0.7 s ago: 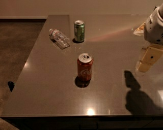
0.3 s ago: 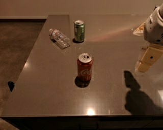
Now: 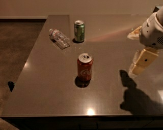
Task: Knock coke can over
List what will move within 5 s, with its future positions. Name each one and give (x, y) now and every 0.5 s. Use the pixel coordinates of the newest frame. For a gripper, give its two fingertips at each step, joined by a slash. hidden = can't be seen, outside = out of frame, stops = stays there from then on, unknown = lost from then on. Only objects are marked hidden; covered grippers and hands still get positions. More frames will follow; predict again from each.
red Coke can: (85, 67) (85, 67) (85, 67) (85, 67) (85, 67) (85, 67) (87, 65) (92, 61) (100, 56) (107, 53) (109, 57)
robot gripper: (132, 75)/(128, 37) (115, 77)/(113, 40) (100, 76)/(100, 40) (90, 75)/(89, 40) (87, 77)/(87, 44) (84, 76)/(83, 49) (84, 71)/(84, 51) (88, 65)/(88, 50) (96, 59)/(95, 46) (102, 57)/(102, 44) (104, 62)/(104, 49)

